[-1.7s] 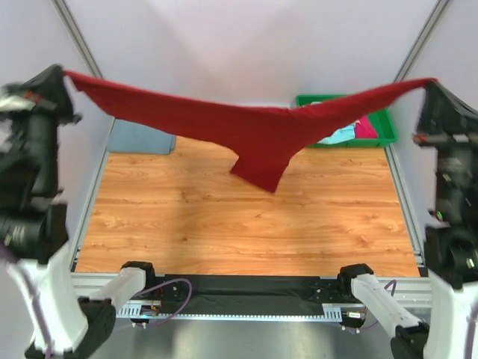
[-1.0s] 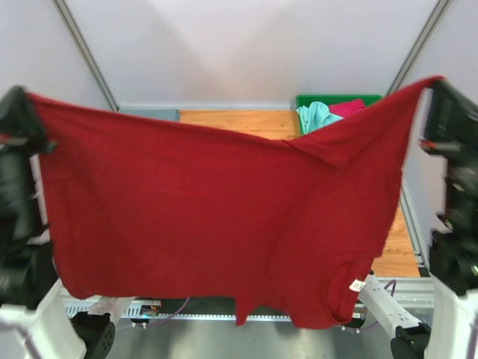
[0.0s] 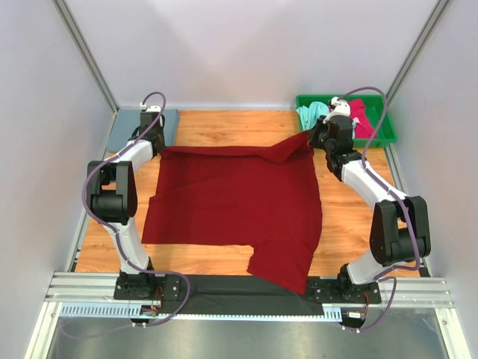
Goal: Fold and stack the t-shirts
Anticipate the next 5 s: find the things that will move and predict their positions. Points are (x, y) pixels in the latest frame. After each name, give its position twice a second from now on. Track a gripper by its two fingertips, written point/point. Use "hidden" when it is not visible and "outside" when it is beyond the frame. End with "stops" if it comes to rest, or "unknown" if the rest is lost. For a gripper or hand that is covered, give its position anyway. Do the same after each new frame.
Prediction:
dark red t-shirt: (239, 206) (239, 205) (236, 202) (231, 199) (226, 200) (226, 200) (226, 200) (212, 195) stops
robot's left gripper: (155, 145)/(155, 145) (155, 147)/(155, 147) (149, 124)/(149, 124) (143, 129)/(143, 129) (133, 136)/(145, 131) (192, 186)/(203, 185) (184, 195)/(195, 194) (175, 203)/(187, 201) (209, 198)/(222, 196) (224, 177)/(238, 174) (223, 187)/(233, 185)
robot's right gripper: (310, 132)/(310, 132) (314, 133)/(314, 133) (310, 121)/(310, 121) (300, 112)/(300, 112) (286, 112)/(300, 117) (303, 192)/(317, 197) (303, 195)/(303, 195) (228, 192)/(241, 189) (272, 159)/(283, 164) (261, 158)/(269, 163) (264, 155)/(268, 158)

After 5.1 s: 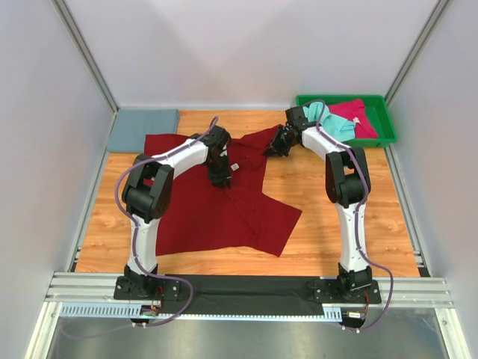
dark red t-shirt: (211, 194) (208, 194) (253, 154) (347, 139) (265, 185) (253, 196) (246, 202) stops
robot's left gripper: (226, 189)/(230, 188) (224, 177)/(224, 177) (271, 142)/(271, 142) (291, 157)/(291, 157) (202, 180)/(202, 180) (172, 187)/(172, 187) (150, 181)/(173, 173) (173, 223)/(190, 219) (176, 228)/(186, 227) (180, 231)/(181, 231) (186, 223)/(186, 223)
robot's right gripper: (265, 154)/(266, 155) (272, 134)/(272, 134) (340, 70)/(340, 70) (391, 23)/(391, 23) (242, 80)/(242, 80) (223, 140)/(225, 141) (262, 156)/(271, 160) (269, 243)/(281, 243) (273, 253)/(283, 255) (271, 258)/(282, 260) (275, 254)/(282, 258)

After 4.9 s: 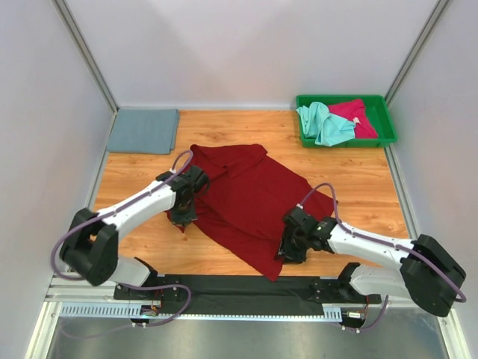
dark red t-shirt: (246, 202) (243, 194) (241, 196) (240, 196) (240, 196) (240, 196) (240, 195) (241, 194) (241, 192) (239, 188) (236, 143)
robot's left gripper: (184, 225)/(184, 225) (196, 230)/(196, 230) (213, 240)/(213, 240) (210, 239)/(224, 238) (212, 237)/(223, 238) (212, 242)/(219, 242) (212, 242)/(212, 242) (217, 223)/(217, 223) (211, 210)/(211, 210) (183, 178)/(183, 178) (144, 88)/(144, 88)
robot's right gripper: (276, 258)/(283, 261) (291, 212)/(298, 215) (301, 221)/(319, 227) (300, 229)/(318, 236) (302, 230)/(320, 237) (302, 230)/(320, 237) (304, 236)/(313, 242) (305, 237)/(316, 245) (305, 239)/(312, 246) (309, 217)/(309, 217) (327, 112)/(327, 112)

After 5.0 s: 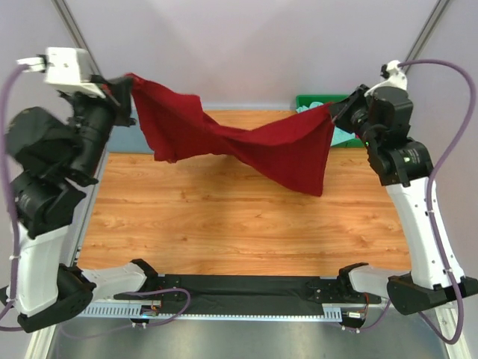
dark red t-shirt: (235, 138) (183, 131) (234, 138) (210, 149) (211, 208) (260, 214) (269, 170) (246, 108) (214, 100) (195, 155) (260, 223)
robot's left gripper: (129, 74)/(129, 74) (31, 36)/(31, 36) (60, 21)/(60, 21) outside (62, 44)/(62, 44) (218, 108)/(218, 108) (221, 100)/(221, 100) (185, 33)/(185, 33) outside outside (208, 134)/(208, 134)
robot's right gripper: (333, 106)/(333, 106) (385, 63)/(385, 63) (405, 56)/(405, 56) (477, 131)/(477, 131) (408, 107)/(408, 107) (343, 140)/(343, 140) (346, 135)/(346, 135) (364, 75)/(364, 75) (399, 41)/(399, 41) (409, 69)/(409, 69) (345, 158)/(345, 158)

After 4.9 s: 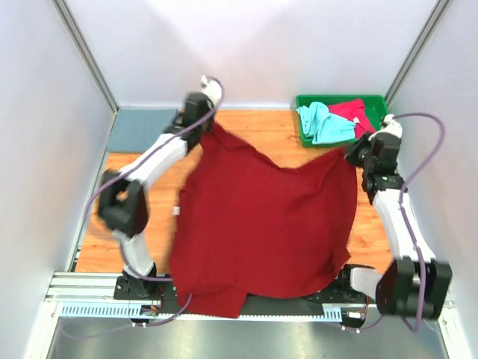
dark red t-shirt: (258, 224) (280, 213) (282, 215) (284, 217) (285, 221) (285, 222) (285, 223) (285, 223) (271, 222) (249, 224) (247, 224)
robot's left gripper: (204, 115)/(204, 115) (214, 130)/(214, 130) (212, 136)/(212, 136) (219, 161)/(219, 161) (217, 175)/(217, 175) (219, 191)/(219, 191) (213, 209)/(221, 209) (215, 184)/(215, 184) (196, 184)/(196, 184) (177, 168)/(182, 168) (204, 199)/(210, 199)
robot's right gripper: (347, 147)/(347, 147) (345, 160)/(345, 160) (350, 145)/(350, 145) (355, 150)/(355, 150) (361, 151)/(362, 152) (361, 158)/(362, 158) (366, 169)/(373, 172) (297, 180)/(305, 182) (264, 212)/(271, 211) (234, 221)/(241, 220) (319, 185)/(326, 190)

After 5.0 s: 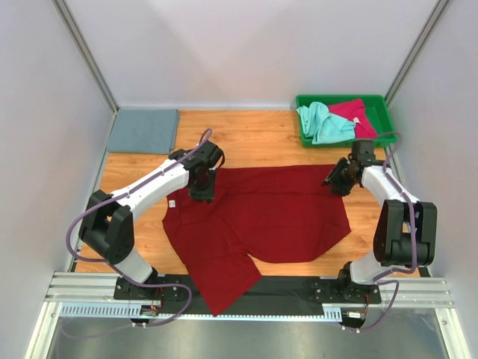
robot's left gripper: (203, 201)/(209, 202) (209, 203)/(216, 204) (209, 205)/(215, 206) (208, 209)/(215, 210) (210, 203)/(210, 203) (206, 197)/(206, 197) stops
robot's right gripper: (322, 185)/(329, 191) (326, 191)/(332, 196) (330, 185)/(335, 189) (333, 185)/(335, 187) (332, 187)/(335, 190) (334, 189)/(334, 189) (334, 184)/(337, 187) (330, 190)/(334, 195) (330, 187)/(334, 192) stops

